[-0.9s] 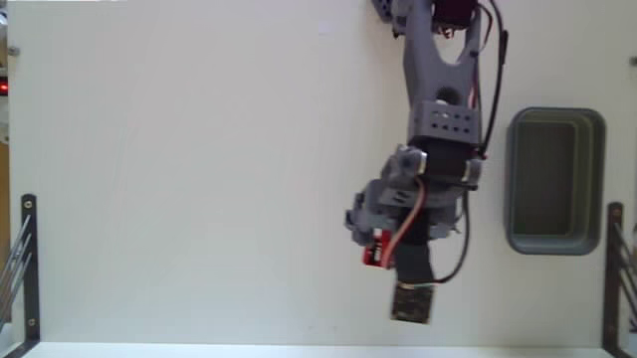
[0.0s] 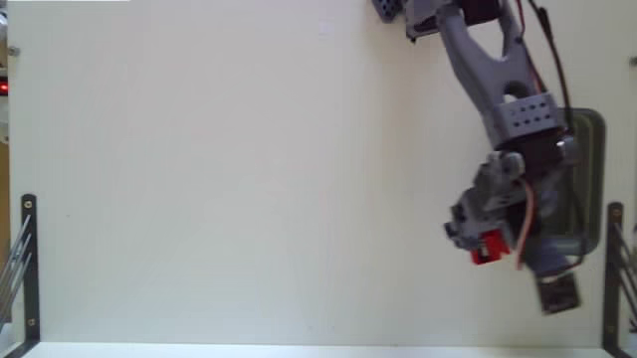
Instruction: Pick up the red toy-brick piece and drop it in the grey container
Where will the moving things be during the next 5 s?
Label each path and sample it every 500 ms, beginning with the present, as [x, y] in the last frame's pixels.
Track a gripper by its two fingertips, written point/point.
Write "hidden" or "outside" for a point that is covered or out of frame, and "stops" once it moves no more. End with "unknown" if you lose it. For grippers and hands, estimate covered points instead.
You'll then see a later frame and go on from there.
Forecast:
red toy-brick piece: [490, 247] [542, 230] [571, 218] [578, 214] [573, 199] [563, 172] [554, 149] [554, 149] hidden hidden [554, 149]
gripper: [508, 245]/[502, 224] [562, 224]/[551, 204] [595, 206]/[581, 187] [600, 202]/[586, 184] [604, 198]/[543, 123] [604, 197]/[542, 122] [604, 197]/[542, 122] [600, 199]/[539, 122] [564, 201]/[514, 120] [520, 195]/[485, 109] [477, 180]/[458, 94]

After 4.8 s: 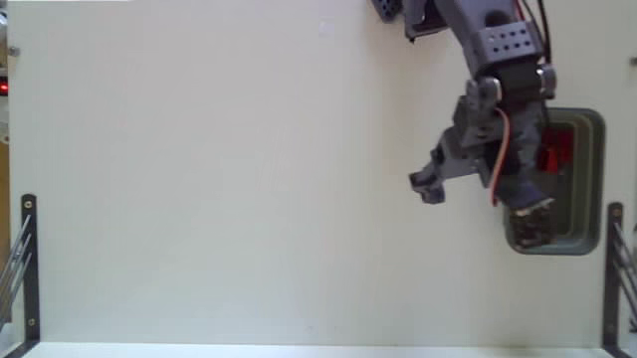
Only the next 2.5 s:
gripper: [490, 186]/[466, 100] [456, 168]/[446, 84] [437, 157]/[435, 76] stops

